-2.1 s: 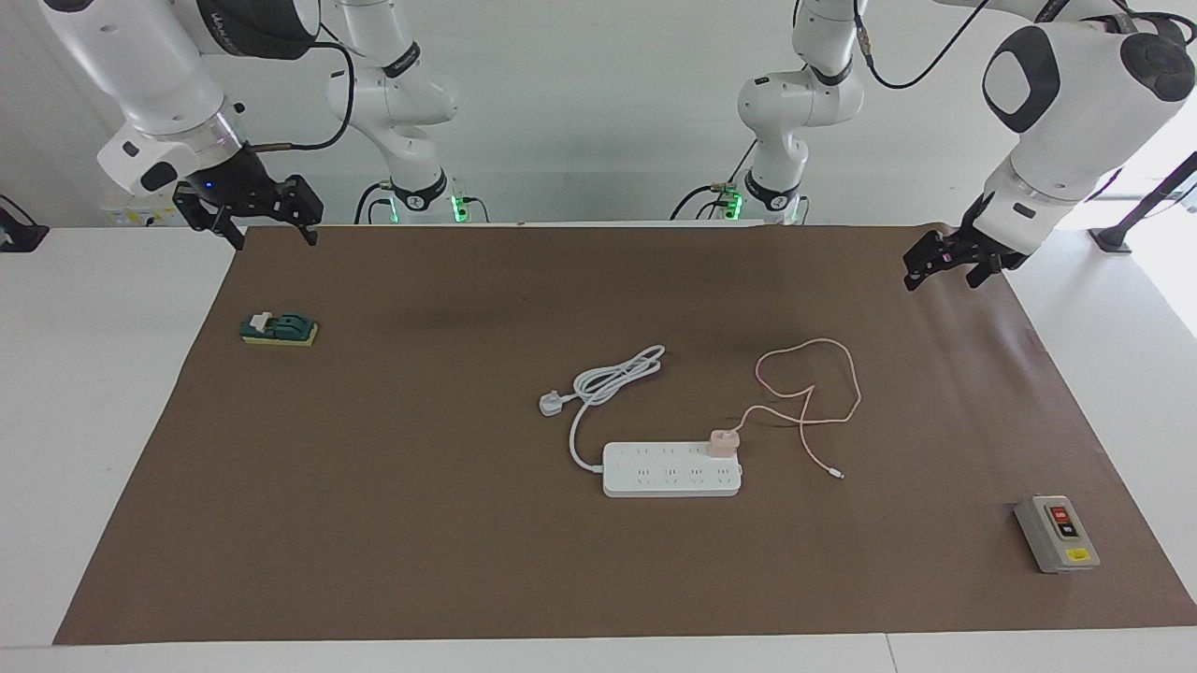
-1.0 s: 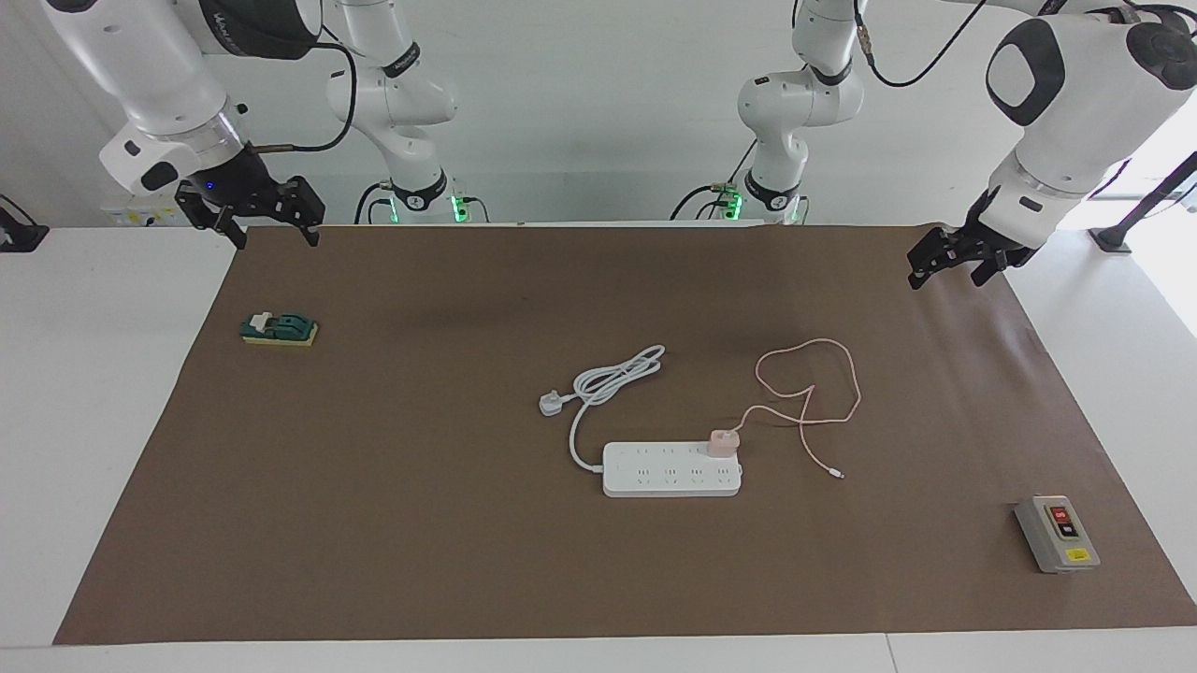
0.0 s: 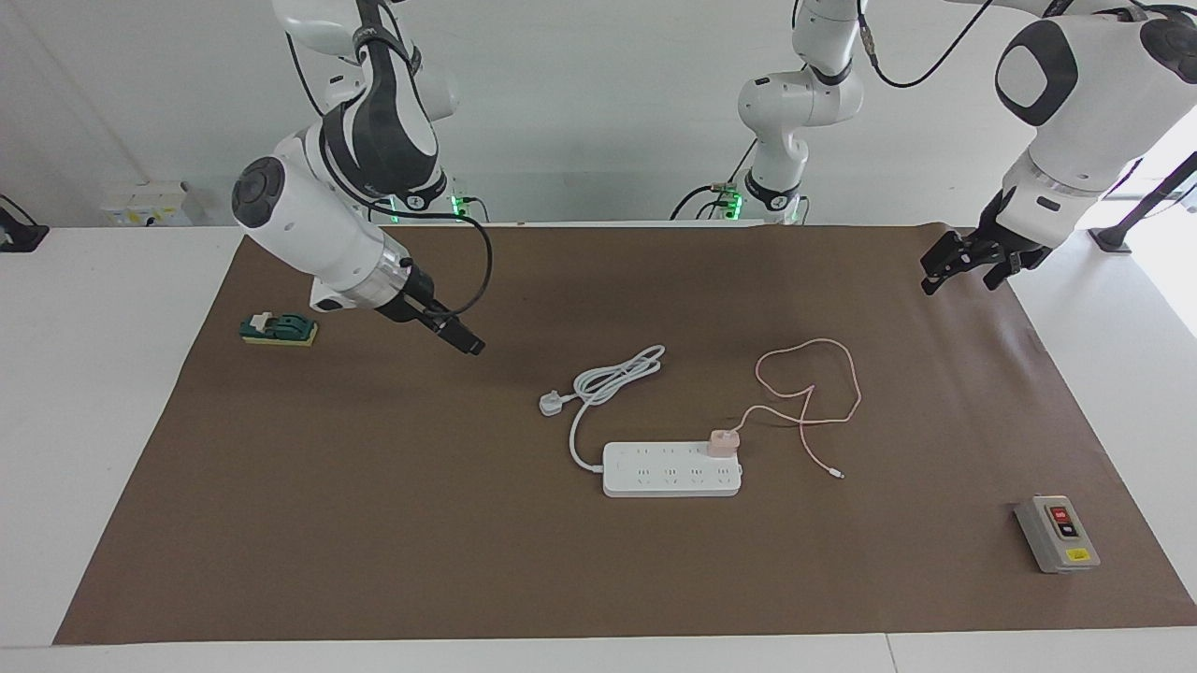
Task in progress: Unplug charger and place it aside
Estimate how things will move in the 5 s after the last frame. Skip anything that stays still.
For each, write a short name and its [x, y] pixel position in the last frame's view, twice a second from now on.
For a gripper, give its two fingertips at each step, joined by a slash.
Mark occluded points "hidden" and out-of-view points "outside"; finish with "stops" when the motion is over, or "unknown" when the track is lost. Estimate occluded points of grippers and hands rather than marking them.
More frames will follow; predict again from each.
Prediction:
robot's left gripper: [931, 288]/[989, 283] [928, 294]/[980, 282] [861, 339]/[888, 300] [796, 404]/[795, 354] [779, 423]/[764, 373] [748, 436]/[733, 387] [734, 447]/[721, 399] [729, 458]/[717, 411] [728, 463]/[716, 417] [730, 466]/[718, 419] [728, 474]/[716, 429]
robot's right gripper: [441, 318]/[474, 346] [507, 338]/[530, 376] [575, 386]/[588, 433] [606, 417]/[613, 469] [618, 430]/[626, 482] [626, 427]/[636, 478] [633, 429]/[646, 477] [627, 439]/[642, 486] [627, 441]/[642, 488] [628, 444]/[637, 494] [628, 448]/[636, 496]

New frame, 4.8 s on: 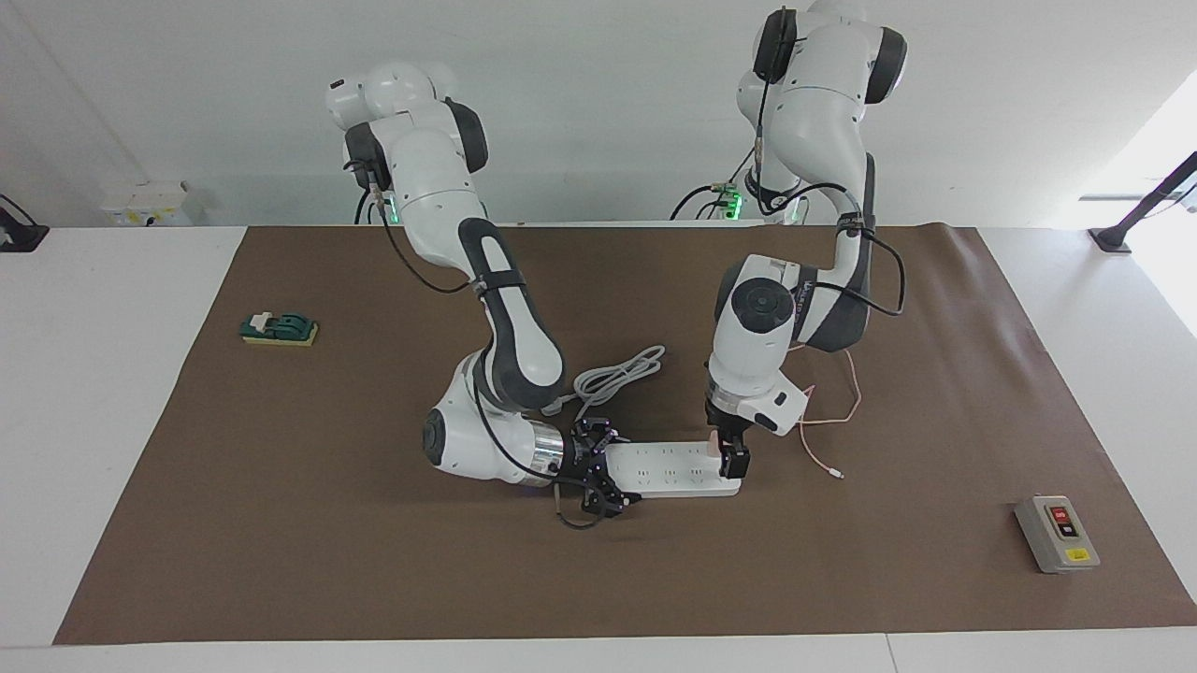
pink charger with cable: [724, 443] [724, 443] [724, 443] [724, 443] [742, 439] [763, 434] [812, 395] [856, 367] [853, 363] [846, 362] [840, 361]
bundled white power cord: [602, 389] [602, 389] [602, 389] [602, 389] [602, 389] [602, 389] [602, 389] [602, 389] [601, 390] [591, 393] [563, 399]
robot's left gripper: [729, 473]/[717, 426] [727, 472]/[717, 434] [723, 459]/[720, 443] [723, 459]/[720, 443] [737, 452]/[734, 435] [763, 446]/[763, 428] [810, 401]/[819, 387] [858, 361]/[870, 352] [868, 362]/[899, 339] [901, 344]/[936, 318] [922, 304]/[970, 287]
robot's right gripper: [627, 447]/[635, 497] [628, 448]/[636, 496] [628, 448]/[636, 497] [628, 448]/[636, 497] [628, 448]/[636, 497] [628, 449]/[636, 498] [628, 449]/[637, 499] [628, 449]/[635, 499] [624, 449]/[629, 498] [597, 449]/[606, 495] [555, 444]/[569, 488]

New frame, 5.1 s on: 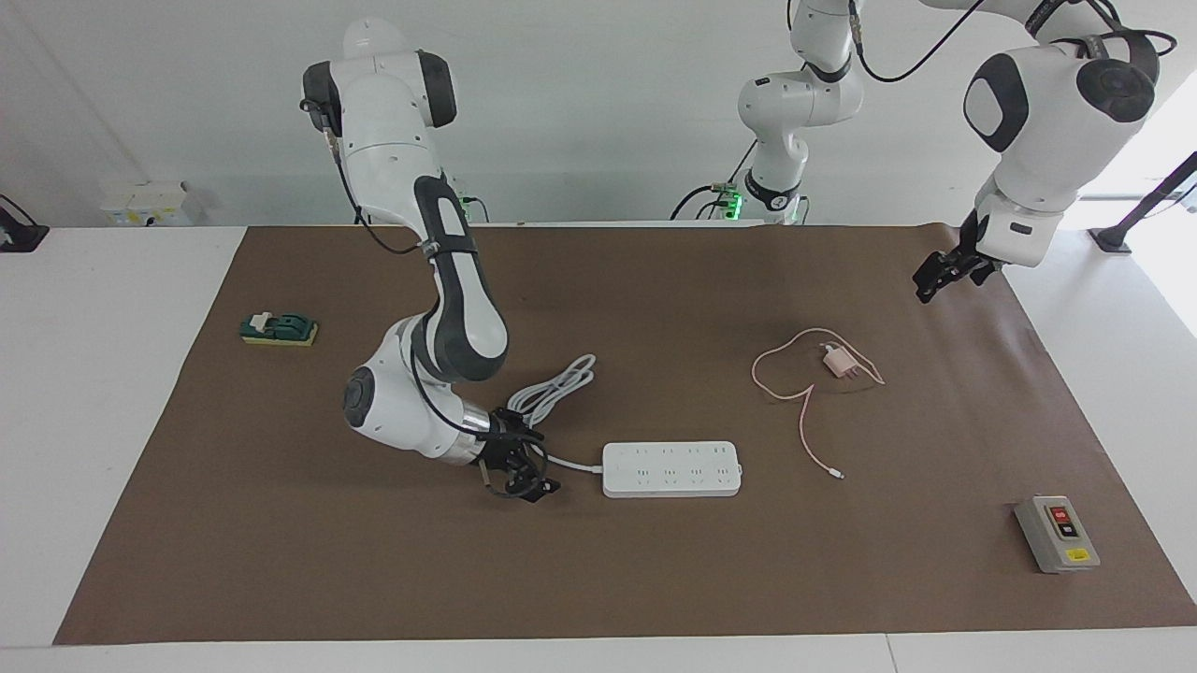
bundled white power cord: [544, 402] [511, 406] stops
robot's left gripper: [926, 297]/[976, 280] [913, 286]/[968, 272] [904, 306]/[961, 296] [895, 298]/[953, 289] [895, 279]/[955, 275] [895, 267]/[958, 266] [894, 267]/[956, 266] [884, 260]/[946, 259] stops
robot's right gripper: [541, 442]/[556, 486] [503, 426]/[518, 468] [472, 401]/[497, 439] [412, 367]/[453, 394] [308, 355]/[367, 361] [253, 298]/[322, 294] [215, 238]/[284, 235] [223, 251]/[291, 250] stops

